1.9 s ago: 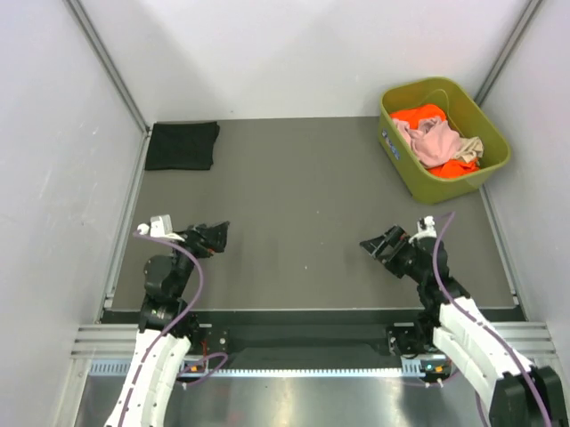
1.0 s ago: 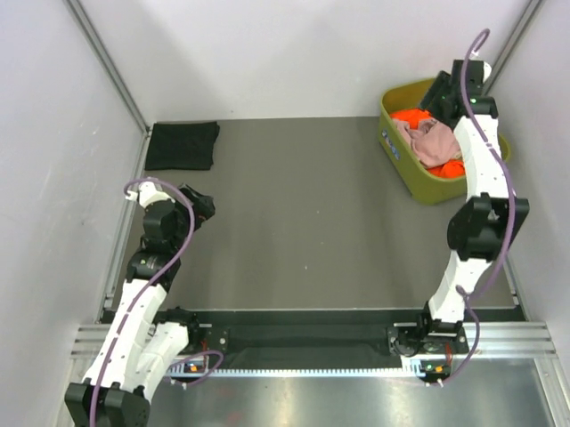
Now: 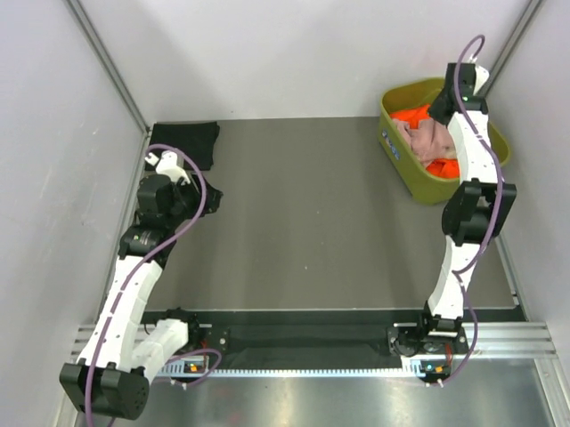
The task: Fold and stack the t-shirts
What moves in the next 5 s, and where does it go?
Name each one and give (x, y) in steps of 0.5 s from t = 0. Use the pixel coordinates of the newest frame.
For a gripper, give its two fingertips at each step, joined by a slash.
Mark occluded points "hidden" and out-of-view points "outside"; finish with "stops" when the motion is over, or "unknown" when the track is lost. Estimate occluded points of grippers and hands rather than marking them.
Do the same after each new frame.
pink t-shirt: (431, 140) (400, 138) (384, 178) (379, 199) (379, 199) (381, 196) (389, 155) (322, 236) (285, 265) stops
robot's left gripper: (205, 196)/(221, 192) (209, 205)/(226, 198) (208, 217)/(225, 207) (225, 227)/(238, 217) (228, 228)/(238, 220) (228, 229)/(238, 222) (229, 229)/(237, 222) (192, 228)/(202, 221) (207, 238)/(221, 229) (250, 272)/(266, 264) (246, 261)/(261, 255)
robot's right gripper: (434, 115)/(435, 115) (373, 70)/(373, 70) (353, 204)/(382, 207) (385, 217)/(416, 226) (382, 230)/(401, 235) (391, 220)/(391, 220) (406, 58)/(407, 58) (280, 127)/(298, 125) (320, 238)/(344, 232) (350, 274)/(371, 273) (360, 261)/(360, 261)

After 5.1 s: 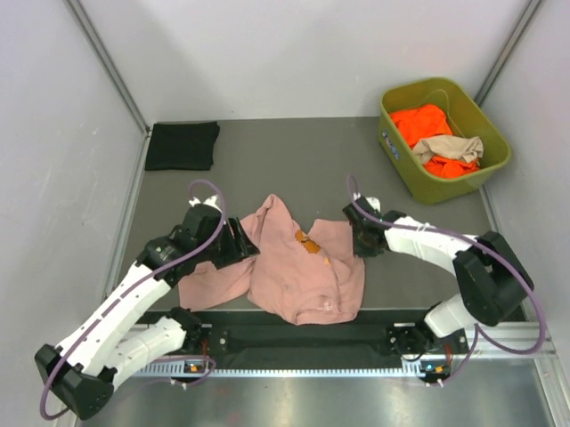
pink t-shirt: (285, 265) (285, 242) (285, 242) (284, 242) (282, 242) (281, 242) (281, 242) (281, 242) (280, 243) (280, 244) (283, 237)
robot's left gripper: (243, 257)/(258, 251) (224, 235)/(241, 229) (231, 259)/(248, 252) (223, 264)/(238, 255) (234, 256)/(253, 250) (257, 250)/(275, 246) (275, 246)/(275, 245) (261, 237)/(261, 237) (241, 239)/(241, 239) (204, 229)/(204, 229) (172, 217)/(172, 217)
robot's right gripper: (362, 253)/(362, 253) (345, 127)/(366, 127) (300, 273)/(317, 260) (314, 271)/(314, 270) (353, 204)/(366, 202) (354, 218)/(371, 217) (332, 246)/(348, 244) (329, 259)/(337, 258) (335, 256)/(335, 256) (389, 209)/(389, 209) (416, 176)/(416, 176)

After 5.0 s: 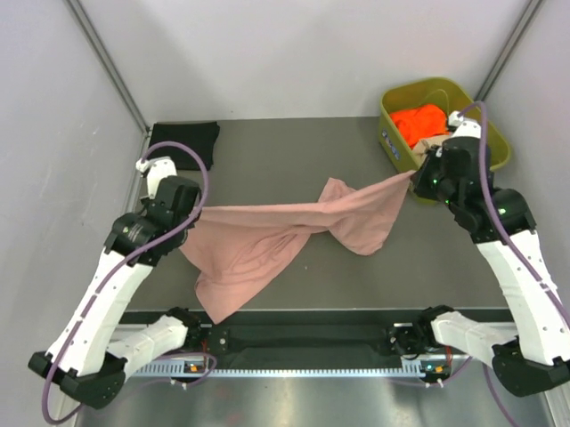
pink t-shirt: (283, 237) (281, 217) (280, 175) (288, 111) (294, 82) (312, 209) (302, 242) (287, 238) (285, 193) (272, 96) (278, 159)
robot's left gripper: (172, 217)/(172, 217) (165, 201)/(165, 201) (152, 131)/(152, 131) (131, 64)/(131, 64) (63, 69)/(63, 69) (59, 112)/(59, 112) (184, 189)/(184, 189) (183, 168)/(183, 168) (178, 139)/(178, 139) (105, 78)/(105, 78) (9, 113)/(9, 113)
robot's right gripper: (416, 176)/(416, 176) (431, 128)/(431, 128) (411, 41)/(411, 41) outside outside outside (378, 127)/(378, 127) (351, 112)/(351, 112) (363, 65)/(363, 65) outside outside

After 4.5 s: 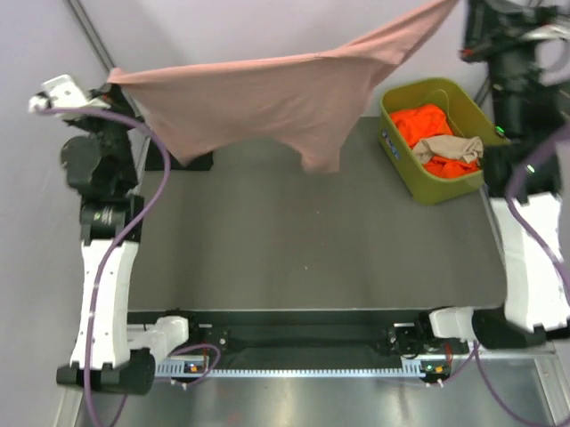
pink t-shirt: (272, 96) (278, 159) (284, 222) (284, 241) (279, 224) (279, 231) (278, 238) (278, 245) stops
robot's left gripper: (112, 79)/(112, 79) (8, 112)/(8, 112) (149, 136)/(149, 136) (188, 178)/(188, 178) (180, 166)/(180, 166) (178, 179)/(178, 179) (176, 187)/(176, 187) (169, 214)/(187, 212) (169, 197)/(182, 190) (171, 195)/(185, 186) (177, 192)/(187, 185)
robot's right gripper: outside outside (421, 74)/(421, 74) (358, 124)/(358, 124) (346, 105)/(346, 105) (352, 128)/(352, 128) (366, 161)/(366, 161) (374, 201)/(380, 202) (357, 172)/(364, 173) (354, 173)/(365, 173) (355, 177)/(364, 177)

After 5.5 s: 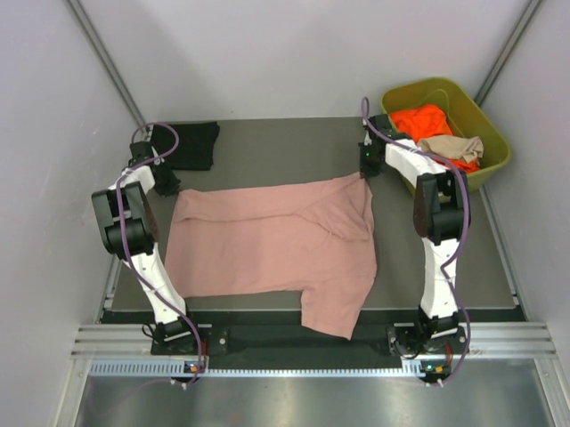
robot's left gripper: (180, 190)/(180, 190) (163, 195)/(177, 187) (177, 188)/(190, 182) (238, 223)/(248, 220) (235, 223)/(246, 219) (235, 225)/(245, 222) stops
robot's right gripper: (363, 177)/(364, 177) (362, 167)/(371, 167) (364, 187)/(379, 188) (327, 229)/(338, 226) (339, 228)/(342, 227) (341, 209)/(341, 209) (339, 189)/(340, 189) (335, 196)/(343, 195) (336, 204)/(342, 204) (337, 205)/(339, 205) (336, 205)/(336, 205)

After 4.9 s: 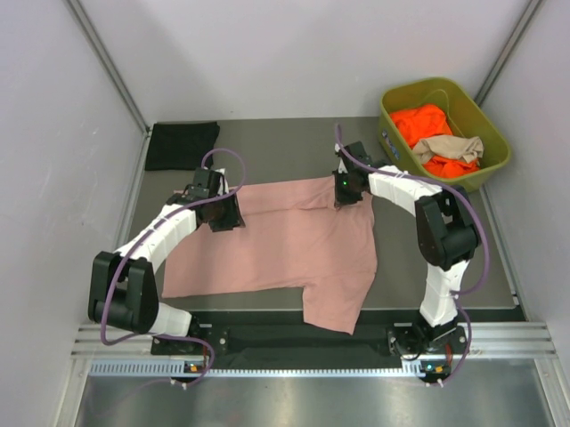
robot's left gripper: (233, 228)/(244, 225) (233, 228)/(244, 225) (233, 228)/(244, 225) (233, 229)/(244, 226) (264, 236)/(276, 235) (265, 236)/(278, 236) (311, 230)/(323, 233) (320, 225)/(332, 225) (320, 232)/(331, 232) (326, 230)/(330, 230) (328, 230)/(329, 230)
robot's right gripper: (336, 205)/(336, 205) (332, 215)/(332, 215) (330, 229)/(330, 229) (332, 215)/(341, 217) (364, 205)/(374, 207) (362, 205)/(368, 207) stops

